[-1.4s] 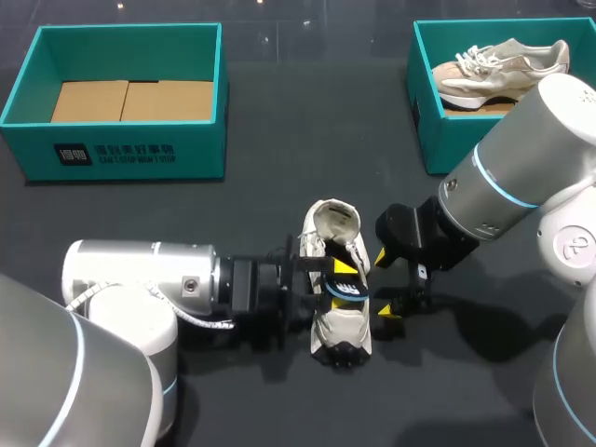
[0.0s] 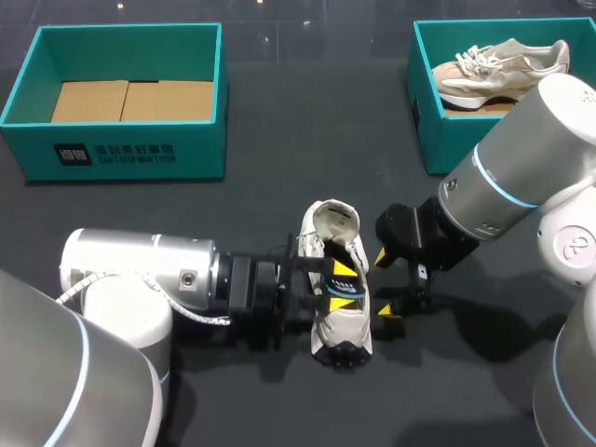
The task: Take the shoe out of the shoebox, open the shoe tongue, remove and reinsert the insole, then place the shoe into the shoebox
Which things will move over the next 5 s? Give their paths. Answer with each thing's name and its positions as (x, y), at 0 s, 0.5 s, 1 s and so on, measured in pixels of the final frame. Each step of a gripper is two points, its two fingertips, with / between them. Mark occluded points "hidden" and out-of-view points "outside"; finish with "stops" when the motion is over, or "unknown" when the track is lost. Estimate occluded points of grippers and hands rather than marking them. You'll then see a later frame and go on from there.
robot's left gripper: (355, 280)/(353, 297) (352, 289)/(351, 292) (351, 283)/(349, 293) (345, 275)/(341, 296) (334, 275)/(325, 296) (306, 263)/(295, 281) (263, 244)/(261, 245) (261, 238)/(261, 238) (275, 240)/(275, 240) (308, 267)/(308, 267) (318, 278)/(318, 278)
robot's right gripper: (383, 316)/(379, 272) (383, 316)/(379, 272) (383, 316)/(380, 272) (384, 315)/(380, 271) (418, 312)/(415, 267) (451, 304)/(447, 259) (455, 305)/(451, 260) (459, 305)/(456, 260) (505, 306)/(502, 261) (511, 311)/(508, 264) (511, 311)/(508, 264)

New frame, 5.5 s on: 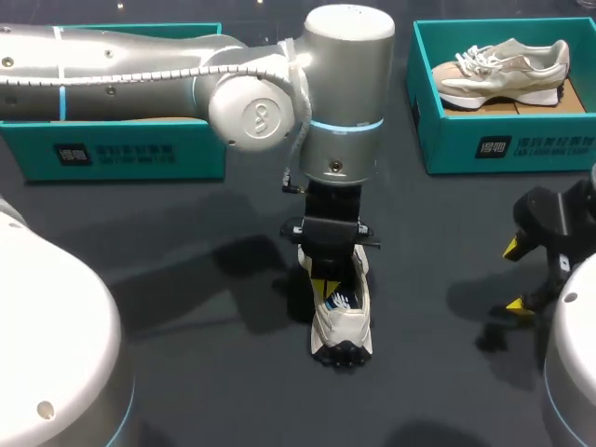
robot's left gripper: (324, 293)/(324, 293) (323, 307)/(323, 307) (326, 307)/(326, 307) (334, 314)/(334, 314) (332, 318)/(332, 318) (342, 306)/(342, 306) (334, 311)/(334, 311) (343, 294)/(343, 294) (336, 282)/(335, 283) (355, 279)/(319, 285) (367, 258)/(316, 265)

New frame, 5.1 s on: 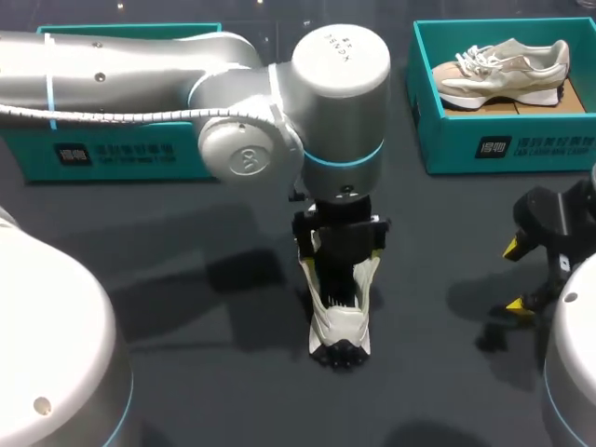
robot's left gripper: (366, 255)/(315, 263) (357, 236)/(305, 244) (348, 195)/(302, 203) (343, 185)/(318, 190) (341, 206)/(318, 210) (340, 243)/(320, 246) (345, 229)/(328, 232) (344, 265)/(334, 266) (337, 275)/(327, 276) (347, 256)/(330, 260) (350, 242)/(295, 256)

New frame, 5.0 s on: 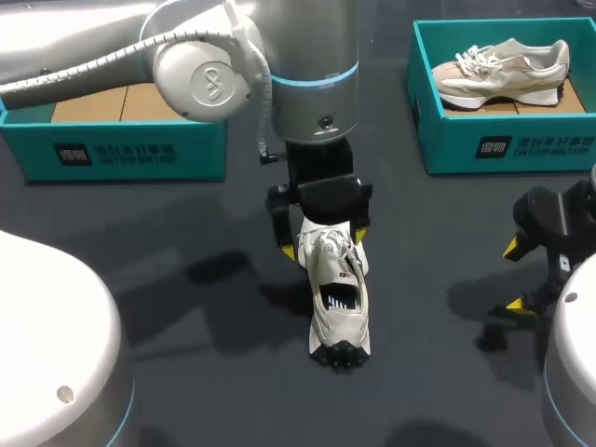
white sneaker with black heel: (335, 283) (335, 283) (335, 283) (335, 283) (335, 283) (335, 283) (335, 283) (335, 283) (335, 283) (334, 282) (332, 262)
robot's left gripper: (350, 242)/(295, 256) (352, 236)/(310, 267) (349, 243)/(330, 292) (333, 265)/(343, 316) (334, 282)/(347, 333) (341, 305)/(352, 355) (340, 322)/(345, 361) (338, 333)/(343, 361) (341, 326)/(349, 359) (345, 339)/(348, 354) (345, 330)/(347, 339)

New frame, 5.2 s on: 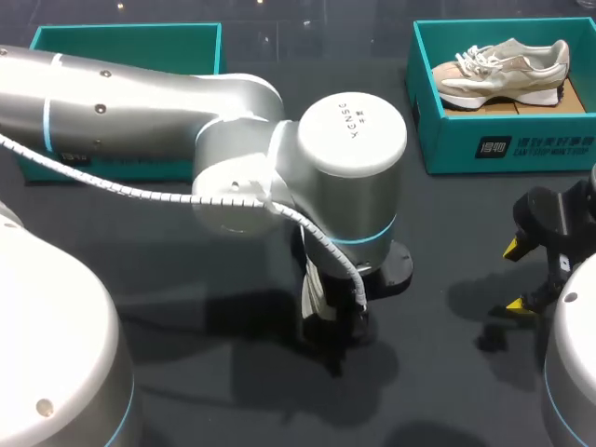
white sneaker with black heel: (331, 253) (316, 220) (304, 190) (284, 149) (232, 67) (225, 61) (180, 28) (148, 6) (117, 4) (79, 7) (76, 12)
robot's left gripper: (343, 321)/(346, 329) (333, 289)/(335, 296) (316, 239)/(318, 247) (300, 218)/(303, 225) (237, 123)/(239, 128) (227, 115)/(228, 121) (173, 69)/(173, 73) (150, 42)/(150, 45) (102, 29)/(102, 32) (56, 38)/(55, 41) (28, 40)/(23, 43)

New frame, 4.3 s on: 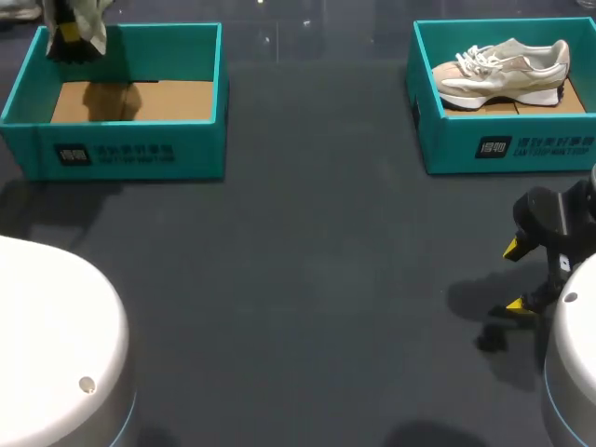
white sneaker with black heel: (81, 6) (77, 10) (73, 14) (82, 16) (87, 26) (94, 41) (101, 60) (109, 78) (111, 88) (114, 98) (117, 107)
robot's left gripper: (71, 36)/(72, 40) (30, 40)/(27, 43) (25, 40)/(19, 43) (11, 28)/(3, 30) (5, 39)/outside (3, 35)/outside (21, 64)/(13, 63) (29, 73)/(21, 72) (33, 85)/(25, 84) (34, 99)/(26, 98) (38, 112)/(30, 112)

